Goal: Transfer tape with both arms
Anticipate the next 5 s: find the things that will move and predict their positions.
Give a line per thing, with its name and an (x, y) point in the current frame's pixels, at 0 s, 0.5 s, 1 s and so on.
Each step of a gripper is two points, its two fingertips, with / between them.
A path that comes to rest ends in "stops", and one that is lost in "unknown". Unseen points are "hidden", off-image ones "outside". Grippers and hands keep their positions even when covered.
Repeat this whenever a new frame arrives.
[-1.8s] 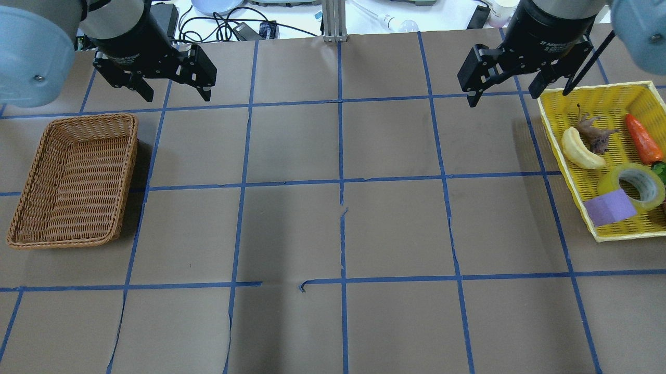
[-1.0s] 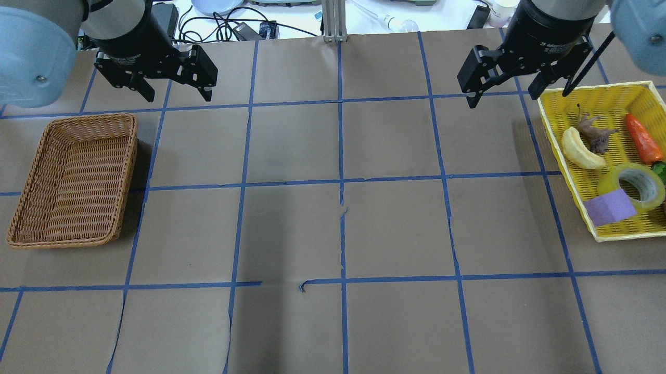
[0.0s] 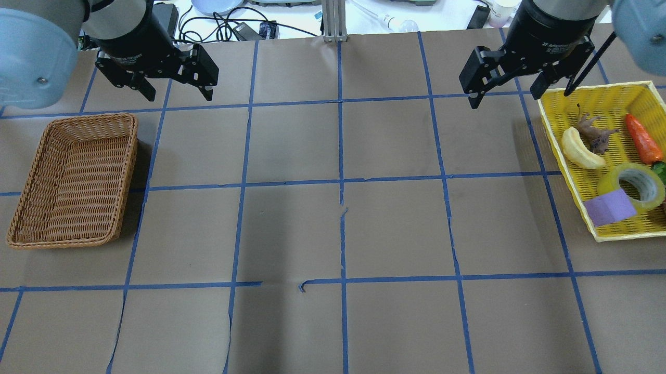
robot's right gripper: (474, 104)/(531, 96) (473, 106)/(530, 98) (475, 108)/(531, 99) (475, 108)/(531, 99) (475, 110)/(531, 100) (477, 110)/(532, 100) (498, 105)/(549, 88) (587, 108)/(618, 83) (646, 130)/(658, 101) (649, 166)/(652, 138) (639, 189)/(642, 167)

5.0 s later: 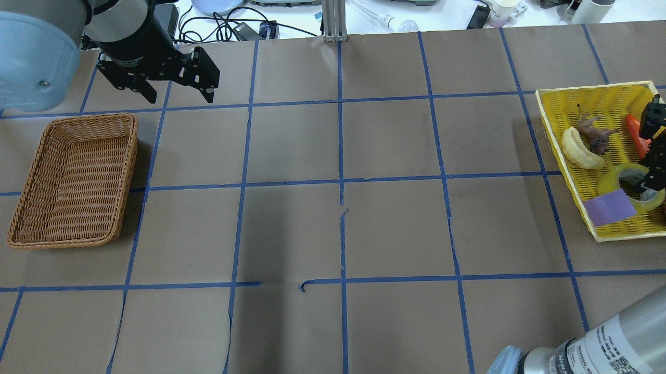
yellow tape roll: (632, 188) (643, 184) (609, 164) (545, 132) (444, 121) (367, 150) (340, 184) (341, 196) stops
robot's left gripper: (159, 99)/(211, 98) (159, 100)/(211, 98) (159, 99)/(211, 98) (157, 99)/(209, 97) (157, 99)/(209, 98) (157, 99)/(209, 98) (156, 99)/(208, 98) (156, 99)/(208, 98) (157, 101)/(209, 100) (188, 123)/(237, 118) (261, 165)/(302, 159)
robot's right gripper: (639, 190)/(642, 168) (643, 182)/(644, 176) (657, 145)/(659, 138) (571, 113)/(575, 107) (455, 111)/(461, 107) (373, 141)/(380, 138) (353, 178)/(360, 174) (347, 185)/(364, 177) (362, 140)/(399, 126) (440, 87)/(487, 78) (456, 81)/(507, 71)

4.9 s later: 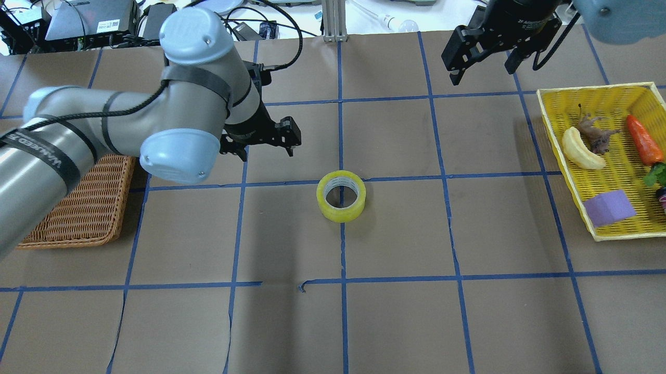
yellow tape roll: (341, 196) (341, 196) (341, 196) (339, 193) (318, 173) (208, 138) (98, 121) (77, 141) (80, 154) (91, 164) (91, 164)
robot's left gripper: (245, 155)/(287, 150) (289, 181)/(327, 174) (303, 193)/(336, 187) (322, 202)/(336, 201) (300, 177)/(309, 176) (185, 138)/(193, 138) (73, 120)/(81, 122) (53, 140)/(60, 142) (66, 154)/(77, 157) (46, 127)/(77, 134) (92, 90)/(134, 93)

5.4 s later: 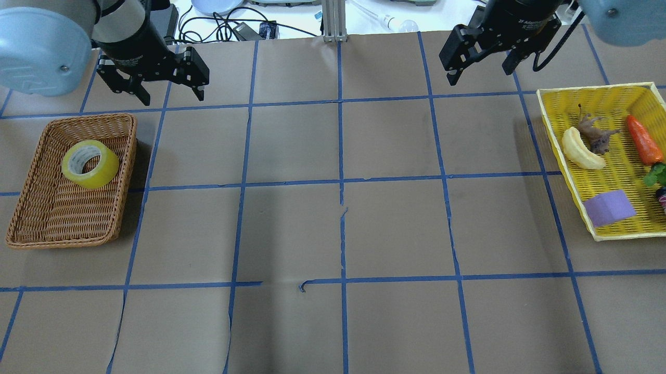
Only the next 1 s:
robot's left gripper: (151, 102)/(200, 97) (164, 119)/(216, 113) (163, 123)/(215, 117)

